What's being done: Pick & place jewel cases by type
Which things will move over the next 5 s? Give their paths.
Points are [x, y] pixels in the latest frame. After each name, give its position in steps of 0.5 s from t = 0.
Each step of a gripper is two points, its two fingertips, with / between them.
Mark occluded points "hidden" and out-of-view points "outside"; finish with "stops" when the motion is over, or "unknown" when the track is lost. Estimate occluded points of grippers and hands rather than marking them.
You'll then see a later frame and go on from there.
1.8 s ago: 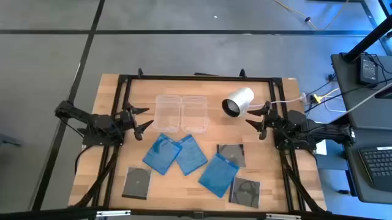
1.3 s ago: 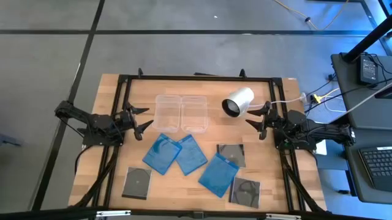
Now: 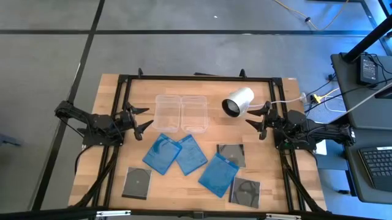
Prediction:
robot's right gripper: [245, 120]/[247, 112] [245, 120]/[247, 112] [245, 120]/[247, 112] [245, 120]/[247, 112] [245, 120]/[247, 112] [245, 120]/[247, 112] [246, 115]/[248, 108] [249, 107]/[253, 100] [246, 110]/[251, 103] [246, 111]/[249, 104] [245, 114]/[248, 107]

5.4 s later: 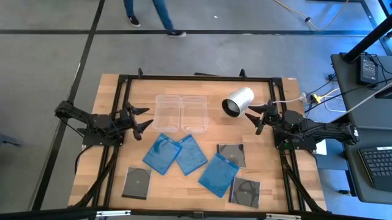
robot's left gripper: [150, 109]/[153, 120] [152, 111]/[154, 122] [162, 120]/[165, 132] [155, 134]/[161, 143] [144, 142]/[154, 147] [143, 144]/[152, 150] [146, 134]/[154, 140] [148, 142]/[155, 145] [151, 142]/[158, 145] [156, 144]/[161, 147] [157, 145]/[161, 149]
robot's right gripper: [245, 113]/[248, 107] [246, 112]/[249, 105] [251, 112]/[253, 103] [230, 122]/[231, 112] [203, 145]/[201, 137] [186, 153]/[182, 146] [183, 154]/[180, 147] [183, 158]/[180, 151] [181, 158]/[177, 151] [179, 156]/[176, 149] [179, 151]/[176, 143]

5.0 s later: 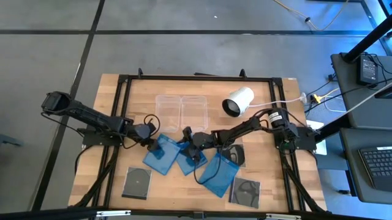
blue disc case: [162, 155] [163, 156] [164, 154] [165, 142] [166, 127] [167, 112] [159, 108] [161, 110] stops
robot's left gripper: [157, 145]/[161, 149] [160, 148]/[161, 150] [162, 148]/[163, 148] [163, 146]/[164, 147] [165, 136]/[165, 137] [161, 108]/[161, 108] [152, 103]/[153, 104] [156, 106]/[157, 107] stops
robot's right gripper: [179, 151]/[176, 143] [180, 152]/[177, 144] [182, 147]/[179, 139] [193, 149]/[190, 141] [205, 140]/[203, 131] [209, 136]/[208, 127] [209, 136]/[209, 127] [209, 136]/[209, 127] [209, 135]/[209, 126] [209, 133]/[209, 124] [209, 132]/[209, 123]

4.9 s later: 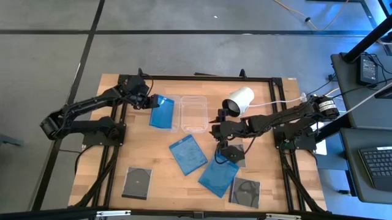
robot's left gripper: [158, 107]/[160, 106] [157, 106]/[160, 105] [154, 99]/[157, 99] [159, 99]/[161, 103] [169, 121]/[170, 128] [176, 143]/[176, 149] [180, 156]/[179, 162] [183, 155]/[180, 164] [181, 163]/[178, 174] [181, 160]/[177, 170] [182, 159]/[177, 167]
robot's right gripper: [209, 132]/[209, 123] [209, 132]/[209, 123] [209, 132]/[209, 123] [208, 139]/[208, 130] [205, 139]/[207, 132] [205, 142]/[207, 135] [205, 145]/[208, 138] [202, 145]/[204, 138] stops

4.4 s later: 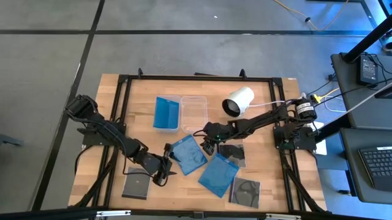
blue disc case: [189, 155] [189, 155] [189, 155] [191, 154] [192, 154] [192, 153] [191, 153] [189, 152] [187, 152] [185, 146] [185, 140]
robot's left gripper: [181, 162]/[177, 173] [181, 160]/[176, 168] [182, 157]/[177, 164] [184, 155]/[180, 161] [187, 156]/[183, 161] [186, 157]/[185, 158] [185, 159]/[184, 160] [183, 162]/[182, 163] [181, 159]/[181, 160] [176, 154]/[176, 156] [174, 143]/[174, 144]
robot's right gripper: [200, 145]/[203, 139] [199, 146]/[202, 140] [197, 150]/[200, 144] [197, 151]/[200, 145] [197, 151]/[200, 145] [197, 151]/[200, 145] [196, 151]/[198, 145] [193, 147]/[194, 140] [195, 149]/[193, 140] [206, 140]/[204, 130] [208, 140]/[206, 131]

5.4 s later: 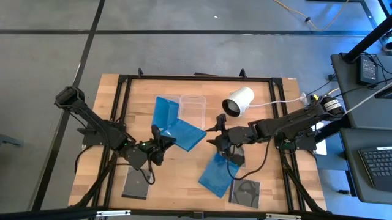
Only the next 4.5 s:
blue disc case: [184, 134] [184, 134] [183, 134] [183, 133] [186, 122] [187, 112] [185, 106] [182, 100] stops
robot's left gripper: [176, 140]/[176, 141] [176, 139]/[176, 141] [176, 139]/[176, 141] [176, 138]/[177, 141] [177, 133]/[179, 142] [177, 123]/[181, 131] [178, 125]/[182, 132] [177, 125]/[181, 132] [167, 128]/[169, 134] [163, 113]/[164, 118]
robot's right gripper: [206, 141]/[205, 132] [202, 137]/[202, 128] [202, 135]/[202, 133] [202, 133]/[202, 131] [204, 126]/[204, 124] [206, 118]/[206, 116] [197, 115]/[197, 113] [194, 108]/[195, 106] stops

